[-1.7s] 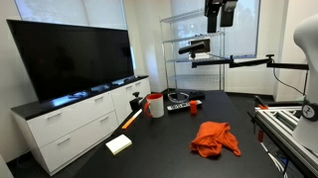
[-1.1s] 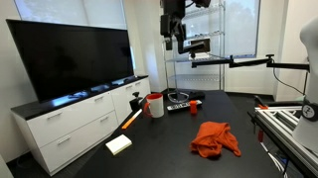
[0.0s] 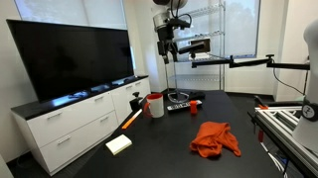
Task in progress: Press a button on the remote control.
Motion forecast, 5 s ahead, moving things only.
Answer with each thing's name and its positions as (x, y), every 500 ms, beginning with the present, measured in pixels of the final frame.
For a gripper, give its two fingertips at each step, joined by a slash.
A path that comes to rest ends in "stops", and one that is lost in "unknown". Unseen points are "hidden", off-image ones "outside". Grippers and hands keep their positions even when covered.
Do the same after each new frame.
gripper: (176, 62)/(168, 64) (174, 68)/(169, 73) (168, 80)/(167, 87) (162, 84)/(164, 89) (162, 86)/(165, 90) (165, 88)/(168, 93) (172, 94)/(174, 99) (172, 96)/(174, 102) (170, 96)/(173, 102) (168, 98)/(174, 103) (170, 99)/(176, 105)

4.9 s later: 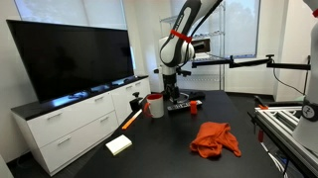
gripper: (169, 99)/(175, 104) (173, 98)/(178, 103) (175, 100)/(178, 104) (177, 103)/(177, 103) (178, 102)/(178, 102) (178, 102)/(178, 102) (178, 103)/(178, 103) (177, 104)/(177, 105) stops

